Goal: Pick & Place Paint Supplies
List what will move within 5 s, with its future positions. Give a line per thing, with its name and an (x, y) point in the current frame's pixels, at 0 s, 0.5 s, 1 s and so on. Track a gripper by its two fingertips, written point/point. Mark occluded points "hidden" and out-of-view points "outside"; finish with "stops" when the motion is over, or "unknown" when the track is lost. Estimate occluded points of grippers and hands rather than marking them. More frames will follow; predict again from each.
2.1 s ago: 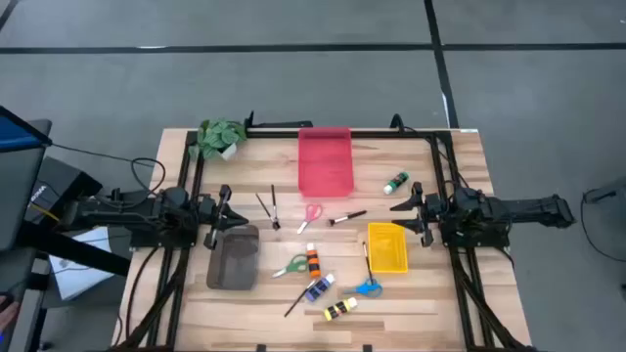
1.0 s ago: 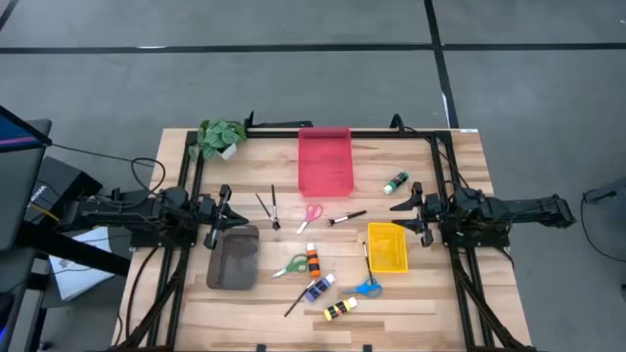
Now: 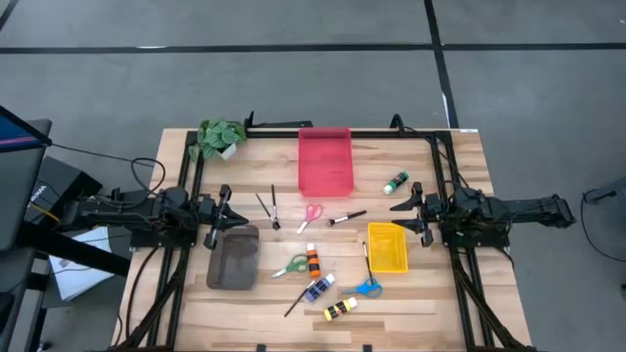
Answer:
robot's left gripper: (249, 222)/(249, 222) (248, 221)/(248, 221) (231, 206)/(231, 206) (226, 189)/(226, 191) (212, 159)/(222, 178) (220, 154)/(235, 173) stops
robot's right gripper: (391, 221)/(389, 210) (392, 215)/(391, 204) (408, 203)/(406, 191) (411, 191)/(410, 179) (405, 179)/(408, 167) (397, 170)/(399, 155) (392, 181)/(391, 170) (391, 192)/(387, 182) stops

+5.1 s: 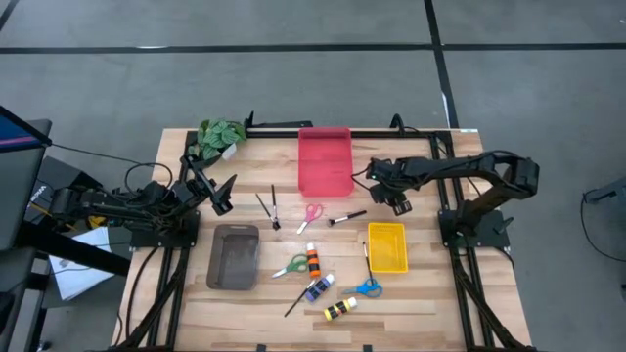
green paint bottle: hidden hidden hidden hidden hidden hidden hidden (364, 185) (346, 212) (336, 231) (335, 240)
robot's right gripper: (389, 196)/(384, 185) (390, 197)/(386, 187) (391, 195)/(387, 185) (386, 188)/(383, 181) (386, 185)/(381, 174) (383, 183)/(380, 176) (372, 181)/(373, 174) (357, 184)/(358, 177) (342, 212)/(343, 204) (336, 231)/(336, 223) (334, 239)/(334, 232)

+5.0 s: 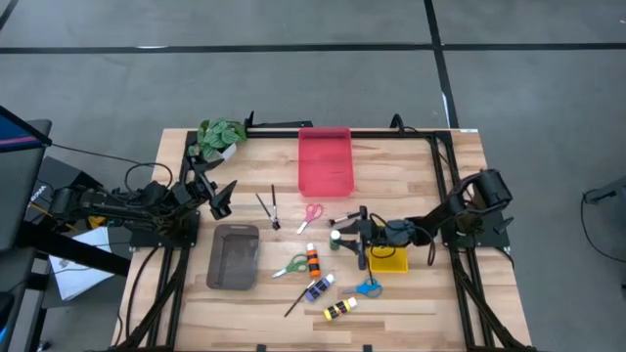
robot's right gripper: (334, 239)/(334, 232) (332, 240)/(333, 232) (332, 241)/(333, 233) (332, 244)/(333, 237) (332, 246)/(332, 234) (332, 243)/(332, 230) (344, 227)/(344, 213) (332, 239)/(329, 227) (328, 244)/(325, 232) (332, 246)/(329, 229) (334, 246)/(332, 230)

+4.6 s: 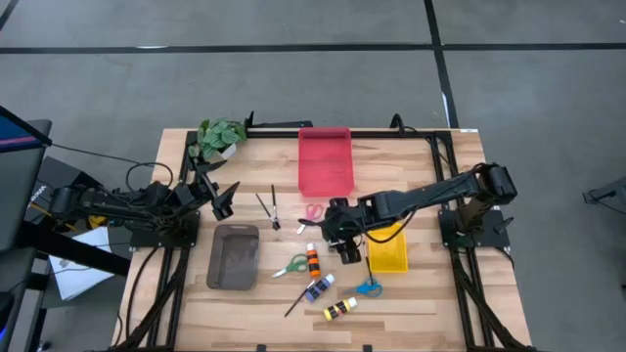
green paint bottle: (334, 244) (334, 244) (334, 244) (334, 242) (347, 231) hidden (390, 236) stops
robot's right gripper: (332, 245)/(329, 229) (335, 246)/(332, 230) (334, 245)/(331, 230) (333, 241)/(331, 234) (344, 228)/(343, 221) (375, 224)/(377, 217) (390, 232)/(393, 226) (393, 235)/(395, 229) (391, 236)/(393, 230) (389, 238)/(394, 226) (389, 238)/(394, 225)

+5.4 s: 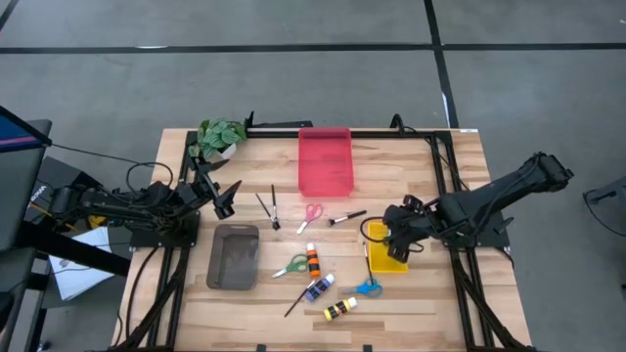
yellow paint bottle: (340, 309) (340, 309) (340, 309) (340, 309) (340, 309) (340, 309) (340, 310) (339, 311) (336, 305) (331, 278) (325, 243)
robot's left gripper: (230, 161)/(242, 180) (231, 161)/(243, 181) (232, 162)/(243, 182) (245, 172)/(251, 193) (255, 200)/(255, 222) (254, 204)/(252, 227) (254, 204)/(252, 227) (254, 204)/(252, 227) (254, 204)/(252, 227) (269, 212)/(267, 235) (297, 227)/(295, 250)
robot's right gripper: (385, 238)/(389, 223) (368, 267)/(367, 250) (354, 301)/(349, 285) (344, 310)/(339, 295) (357, 309)/(352, 296) (354, 310)/(349, 296) (353, 310)/(349, 296) (354, 312)/(349, 298) (350, 308)/(348, 301) (342, 277)/(340, 270) (338, 240)/(337, 233)

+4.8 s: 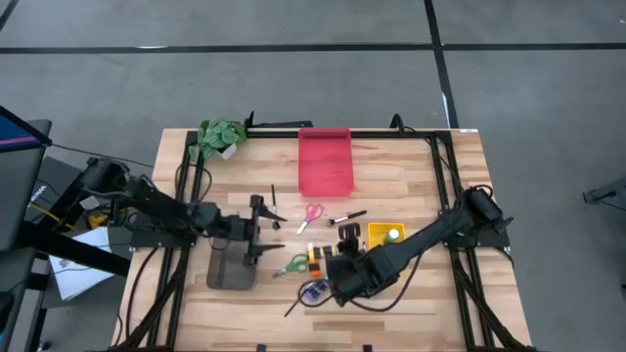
yellow paint bottle: (327, 251) (322, 232) (315, 233) (315, 232) (313, 229) (310, 227) (308, 225) (296, 240) (291, 245) stops
robot's left gripper: (288, 223)/(285, 247) (303, 228)/(300, 252) (303, 224)/(302, 247) (303, 227)/(302, 244) (303, 229)/(303, 239) (301, 211)/(302, 221) (298, 222)/(295, 231) (288, 233)/(282, 243) (282, 237)/(275, 247) stops
robot's right gripper: (339, 252)/(338, 245) (333, 231)/(333, 224) (325, 232)/(325, 225) (326, 232)/(325, 225) (326, 232)/(325, 225) (333, 225)/(335, 208) (329, 246)/(331, 227) (311, 254)/(312, 236) (304, 252)/(304, 233) (303, 254)/(303, 235) (303, 254)/(302, 246)

